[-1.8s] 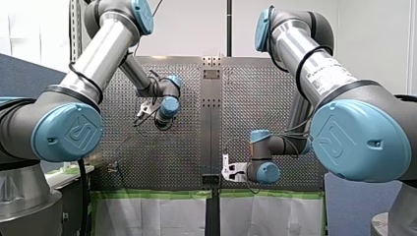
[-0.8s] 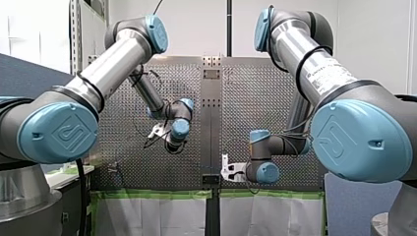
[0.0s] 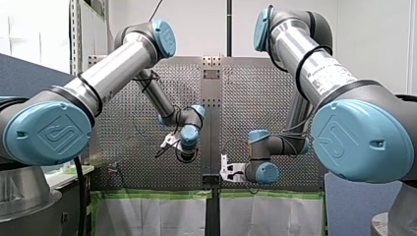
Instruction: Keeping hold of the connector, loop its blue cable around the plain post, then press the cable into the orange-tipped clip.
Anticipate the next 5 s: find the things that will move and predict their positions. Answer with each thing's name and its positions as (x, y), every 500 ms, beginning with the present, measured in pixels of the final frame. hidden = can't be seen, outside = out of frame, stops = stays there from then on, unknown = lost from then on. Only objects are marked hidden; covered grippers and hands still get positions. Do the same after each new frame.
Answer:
blue cable with connector: (177, 155) (177, 155) (178, 155) (179, 155) (180, 155) (180, 155) (180, 155) (181, 155) (183, 155) (185, 154) (187, 154)
robot's left gripper: (189, 157) (197, 171) (203, 172) (206, 172) (208, 174) (211, 174) (205, 174) (203, 168) (203, 173) (205, 173) (205, 170)
robot's right gripper: (231, 171) (231, 171) (234, 171) (238, 170) (239, 169) (239, 169) (239, 169) (240, 169) (246, 168) (251, 167) (256, 166)

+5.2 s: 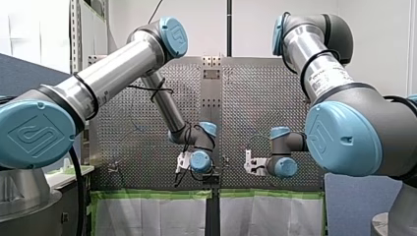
robot's right gripper: (258, 166) (264, 163) (266, 163) (267, 162) (269, 164) (270, 168) (271, 171) (272, 170) (272, 165) stops

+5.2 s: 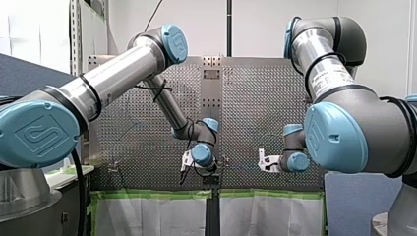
robot's left gripper: (213, 166) (212, 164) (214, 160) (215, 155) (212, 152) (212, 152) (211, 154) (208, 153) (205, 156) (214, 164) (220, 162)
robot's right gripper: (272, 165) (273, 164) (273, 161) (271, 154) (269, 150) stops

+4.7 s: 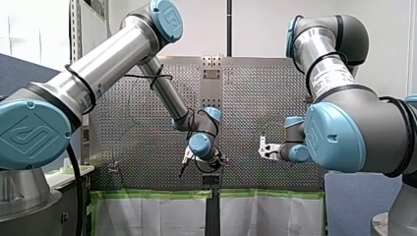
robot's right gripper: (269, 151) (269, 151) (267, 151) (267, 151) (268, 156) (266, 162) (262, 167) (259, 169) (259, 158) (257, 159) (254, 159)

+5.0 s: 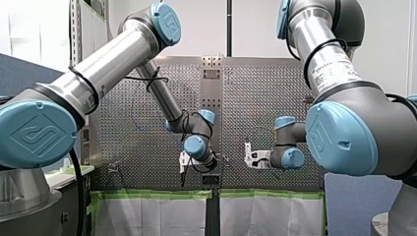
robot's left gripper: (214, 163) (211, 169) (210, 166) (205, 166) (214, 164) (218, 154) (209, 142) (213, 133) (201, 145) (205, 150) (203, 155)

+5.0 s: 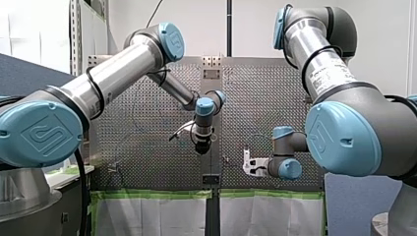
robot's left gripper: (203, 155) (207, 157) (210, 155) (212, 161) (212, 176) (211, 177) (208, 186) (208, 188) (206, 188) (206, 185) (206, 178)

